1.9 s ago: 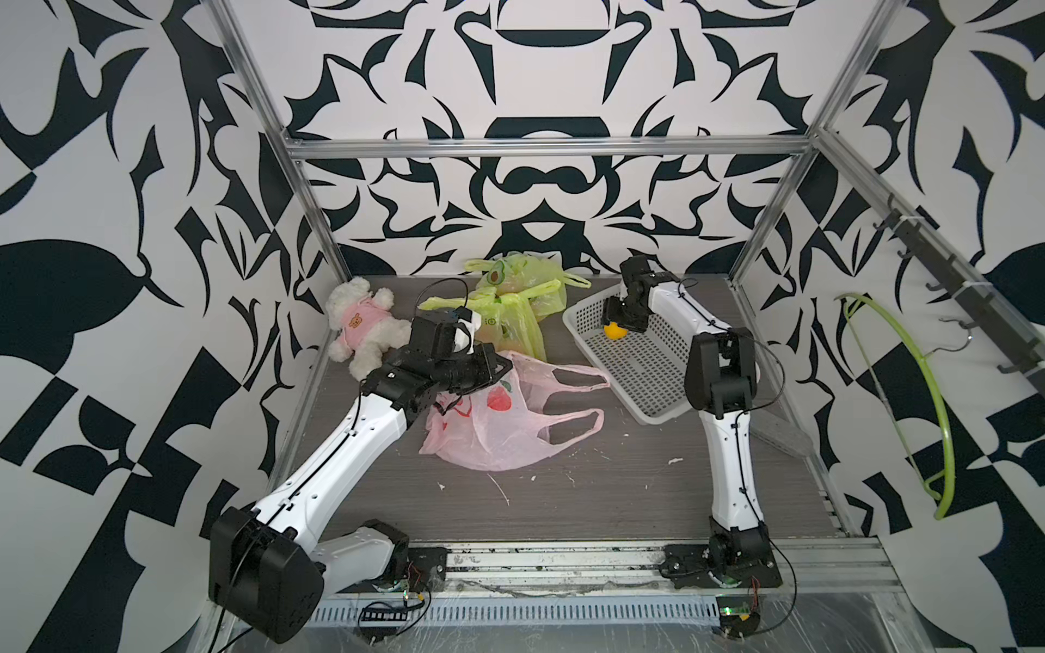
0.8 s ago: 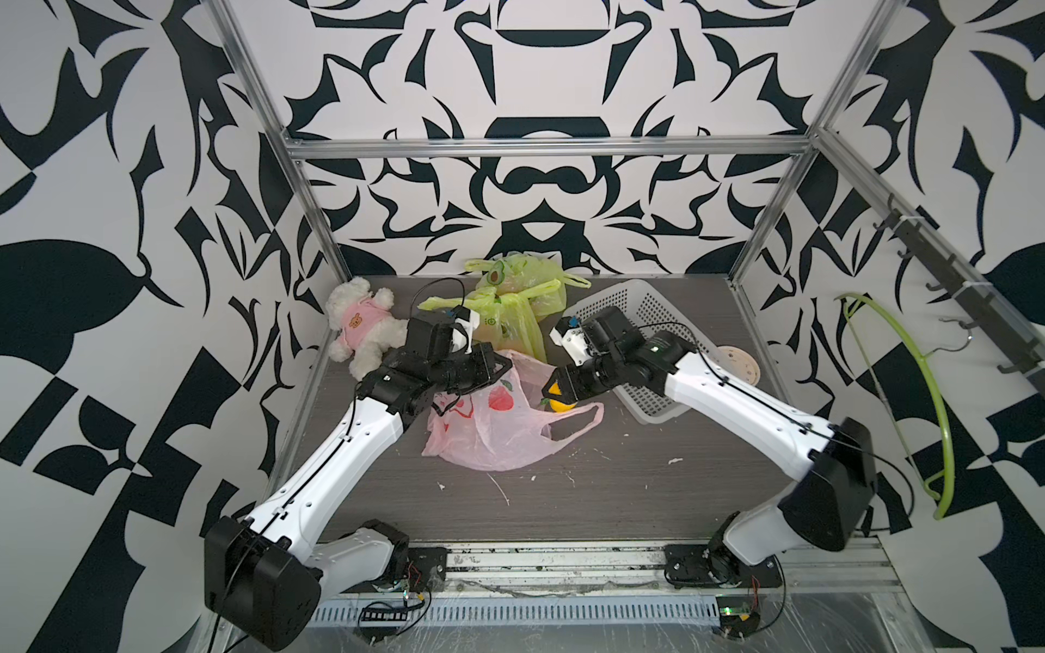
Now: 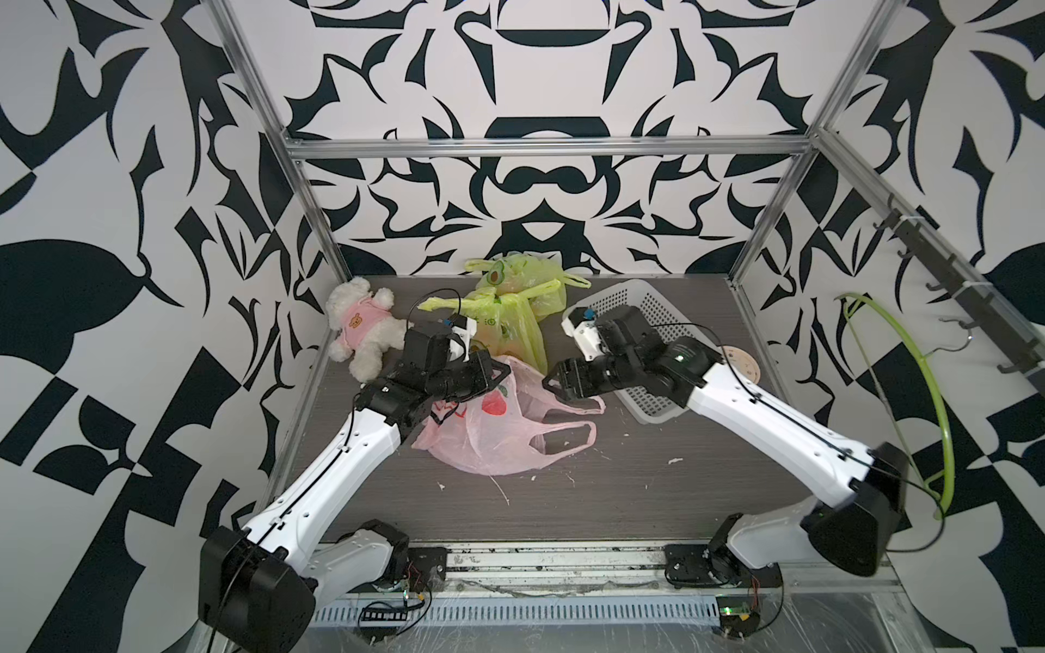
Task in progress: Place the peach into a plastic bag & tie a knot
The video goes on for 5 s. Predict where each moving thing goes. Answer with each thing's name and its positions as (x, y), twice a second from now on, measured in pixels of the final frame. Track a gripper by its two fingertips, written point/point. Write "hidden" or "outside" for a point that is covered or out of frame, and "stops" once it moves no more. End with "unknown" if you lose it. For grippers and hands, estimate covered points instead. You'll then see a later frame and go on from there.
pink plastic bag: (493, 423) (495, 424) (490, 433) (489, 433) (488, 434) (488, 435) (490, 437) (494, 439) (504, 436) (526, 423) (575, 361)
left gripper: (509, 369)/(509, 374) (509, 372)/(509, 377) (508, 382)/(508, 387) (508, 385)/(508, 390) (508, 389)/(508, 393) (528, 359)/(526, 367) (547, 347)/(543, 357) (565, 363)/(557, 371) (557, 359)/(550, 368) (549, 323)/(544, 333) (511, 322)/(518, 326)
right gripper: (544, 380)/(555, 395) (586, 421)/(598, 438) (596, 426)/(619, 455) (584, 429)/(601, 453) (572, 433)/(583, 451) (585, 422)/(591, 433) (593, 415)/(596, 422) (594, 413)/(597, 420) (598, 396)/(601, 403) (603, 358)/(606, 364) (612, 266)/(617, 276)

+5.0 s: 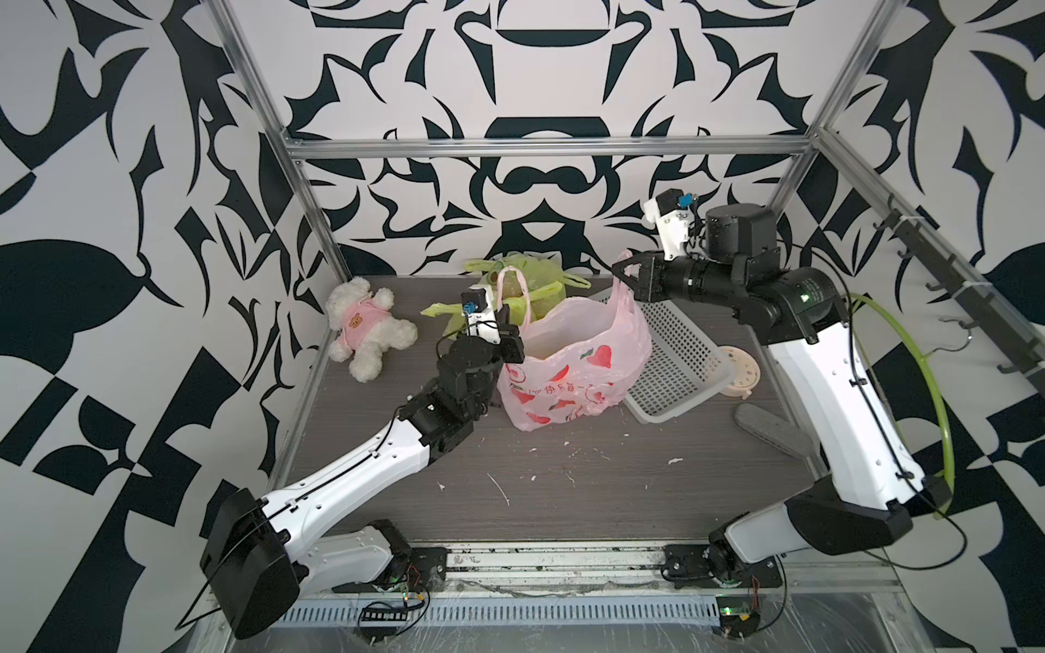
pink plastic bag: (575, 361) (578, 378) (581, 395) (583, 405) (583, 405) (571, 399) (548, 401) (548, 402) (555, 411) (542, 415) (531, 419)
left gripper: (511, 322)/(518, 326) (518, 330)/(525, 335) (525, 338)/(531, 343) (530, 343)/(536, 348) (532, 344)/(538, 349) (534, 335)/(533, 347) (516, 328)/(512, 343) (515, 328)/(512, 339) (516, 325)/(516, 331) stops
right gripper: (612, 266)/(617, 276) (580, 278)/(584, 287) (547, 290)/(551, 298) (524, 295)/(527, 303) (515, 289)/(519, 297) (517, 279)/(521, 287) (508, 289)/(513, 296) (500, 297)/(504, 303) stops

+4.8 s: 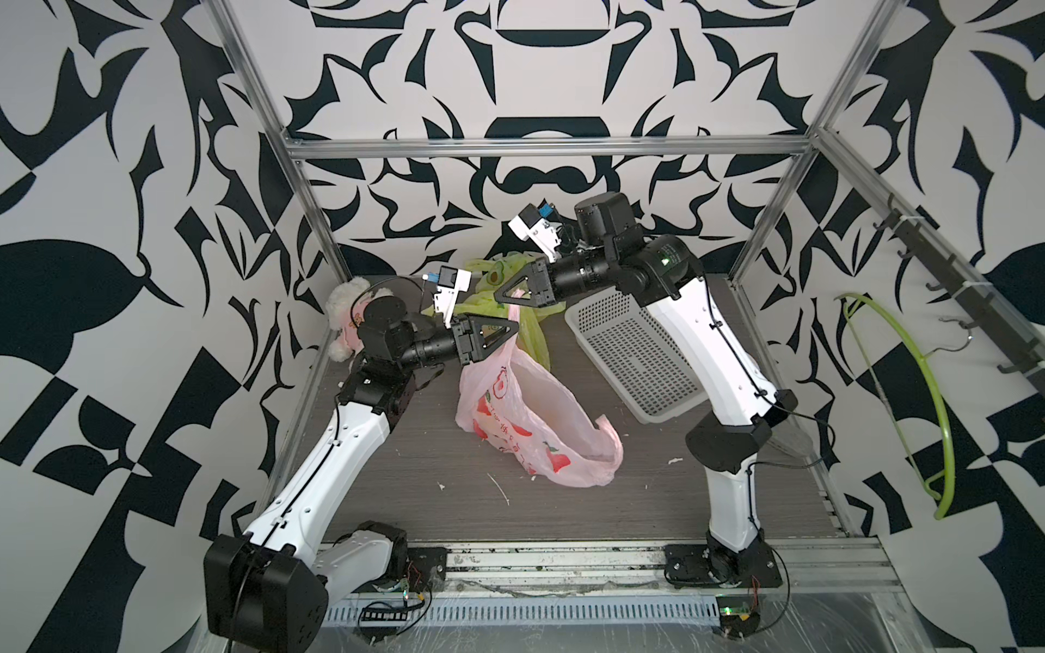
orange peach: hidden (531, 431) (529, 431) (531, 431) (532, 432) hidden hidden hidden hidden hidden (501, 426)
pink plastic bag: (532, 416) (528, 423) (525, 430) (529, 430) (528, 426) (514, 417) (508, 413) (512, 412) (518, 417) (522, 425) (521, 429)
left gripper: (518, 323)/(518, 330) (520, 326)/(520, 332) (525, 328)/(525, 334) (520, 333)/(520, 340) (509, 327)/(509, 332) (480, 320)/(480, 326) (468, 317)/(468, 324) (469, 319)/(469, 325) (484, 327)/(484, 334) (505, 341)/(505, 347) (521, 356)/(521, 362)
right gripper: (495, 294)/(498, 300) (493, 295)/(497, 302) (487, 299)/(490, 306) (497, 293)/(500, 300) (521, 292)/(524, 298) (581, 329)/(585, 337) (564, 399)/(569, 407) (559, 395)/(564, 403) (539, 378)/(544, 385) (517, 364)/(521, 370) (514, 346)/(518, 353)

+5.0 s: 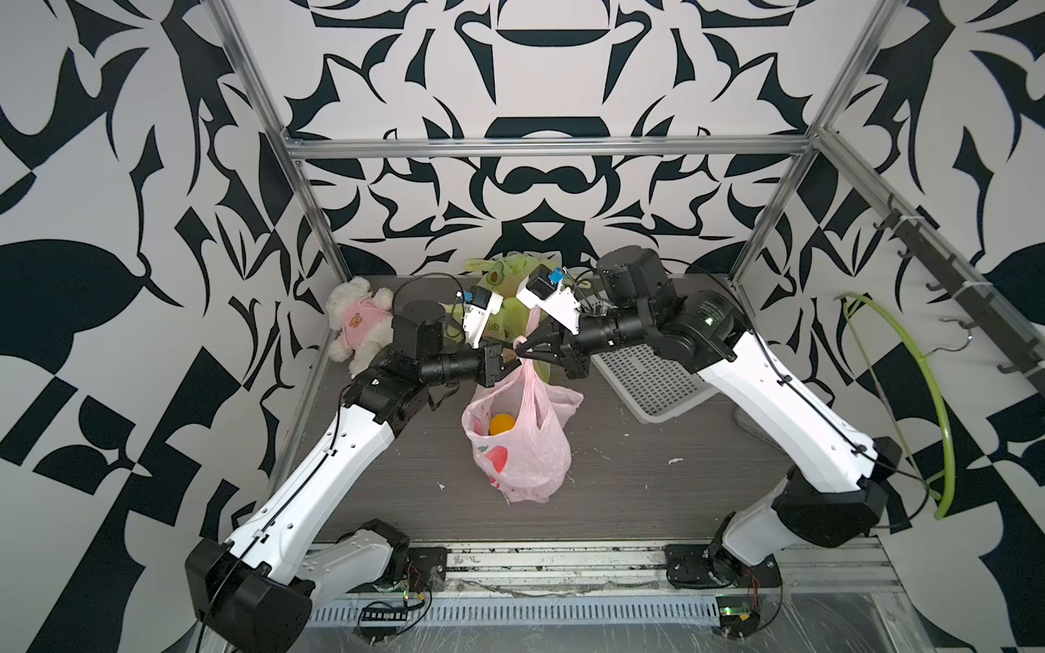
orange peach: (501, 426) (504, 431) (506, 436) hidden hidden hidden hidden (510, 429) (492, 420) (479, 413) (480, 414)
pink plastic bag: (521, 429) (525, 430) (529, 431) (533, 429) (538, 428) (534, 429) (529, 431) (524, 432) (502, 411) (487, 398) (489, 400)
left gripper: (521, 356)/(521, 362) (527, 356)/(527, 366) (534, 356)/(534, 369) (536, 355)/(537, 367) (538, 354)/(540, 366) (537, 355)/(538, 366) (534, 357)/(534, 366) (528, 355)/(528, 362) (500, 342)/(501, 349) (481, 335)/(483, 342) (484, 340)/(485, 347)
right gripper: (514, 346)/(518, 353) (516, 343)/(521, 351) (518, 340)/(524, 349) (515, 340)/(522, 349) (513, 340)/(520, 349) (510, 340)/(516, 348) (507, 340)/(512, 347) (508, 337)/(512, 344) (508, 313)/(513, 320) (502, 297)/(507, 304) (489, 302)/(494, 309)

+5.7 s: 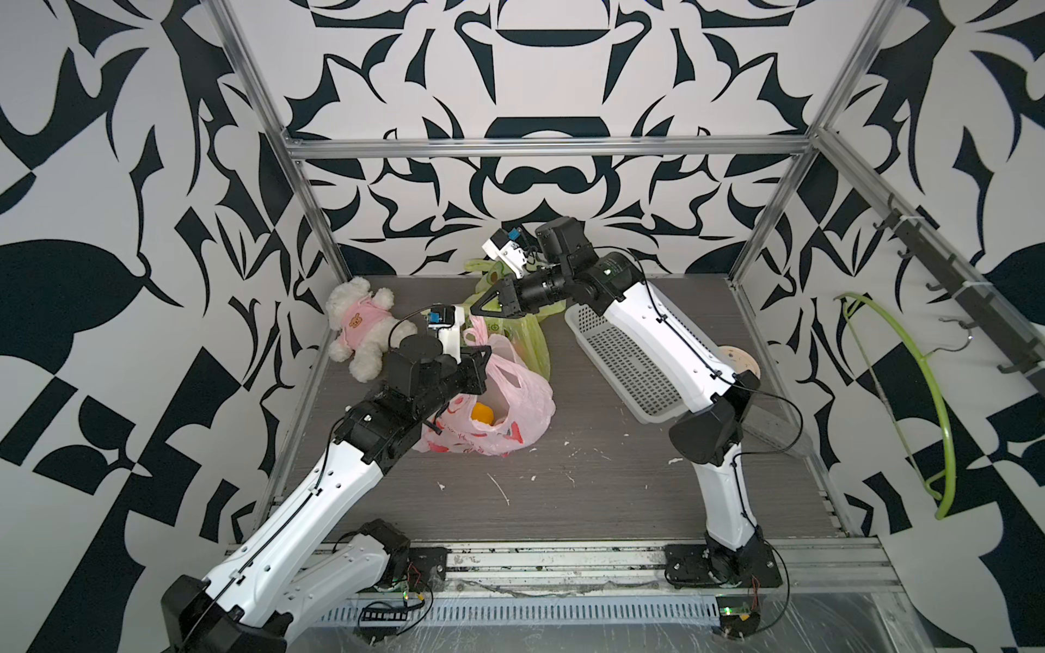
left gripper: (488, 348)/(488, 354) (484, 349)/(484, 355) (480, 349)/(480, 356) (477, 362)/(477, 369) (473, 366)/(473, 372) (480, 363)/(480, 369) (479, 361)/(479, 368) (482, 358)/(482, 365) (486, 355)/(486, 361) (501, 358)/(501, 364) (506, 356)/(506, 362)
right gripper: (470, 309)/(475, 315) (483, 318)/(488, 325) (496, 328)/(501, 335) (477, 384)/(480, 392) (472, 384)/(475, 392) (480, 378)/(483, 388) (480, 382)/(484, 393) (496, 371)/(500, 381) (515, 356)/(520, 363) (506, 335)/(509, 343) (511, 354)/(516, 361)

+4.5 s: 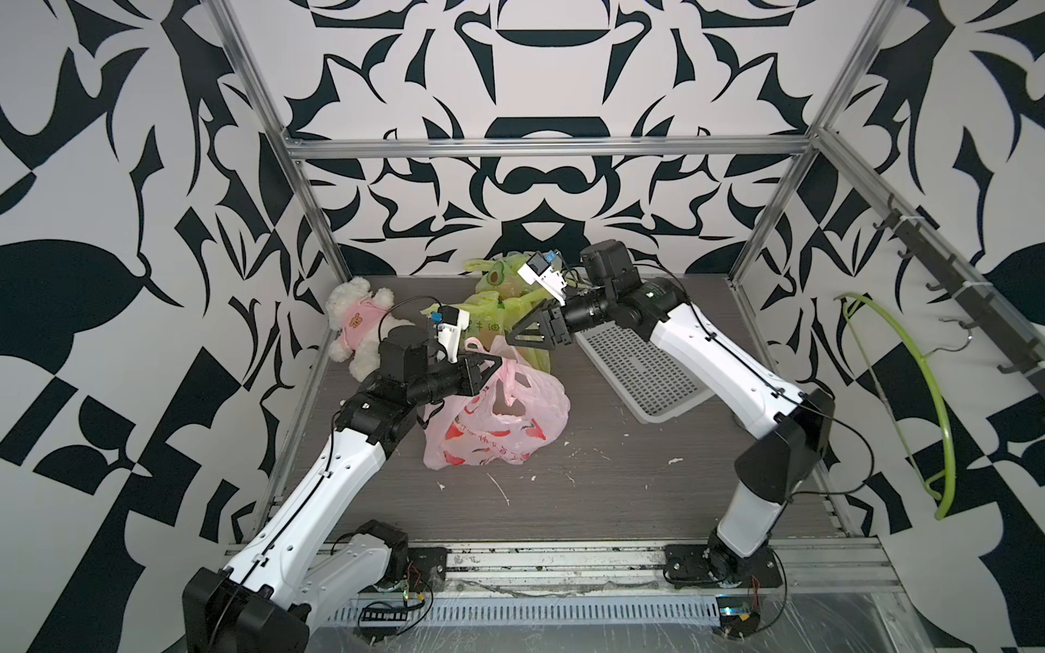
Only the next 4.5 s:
orange peach: hidden hidden hidden hidden hidden (513, 391) (509, 397) (512, 397) (510, 406) (496, 412)
pink plastic bag: (495, 410) (501, 413) (501, 416) (501, 423) (516, 413) (530, 392) (529, 400) (533, 401) (526, 403) (512, 417)
left gripper: (501, 358)/(501, 364) (506, 356)/(506, 362) (508, 354)/(508, 361) (512, 356)/(512, 362) (514, 372)/(511, 388) (516, 392)/(512, 415) (507, 376)/(503, 397) (510, 367)/(505, 386) (500, 369)/(497, 384) (490, 366)/(488, 380)
right gripper: (506, 335)/(509, 343) (511, 354)/(516, 361) (505, 369)/(509, 374) (505, 379)/(509, 385) (510, 370)/(514, 377) (513, 355)/(517, 362) (517, 353)/(520, 360) (514, 356)/(518, 363) (514, 368)/(519, 375) (518, 386)/(523, 393)

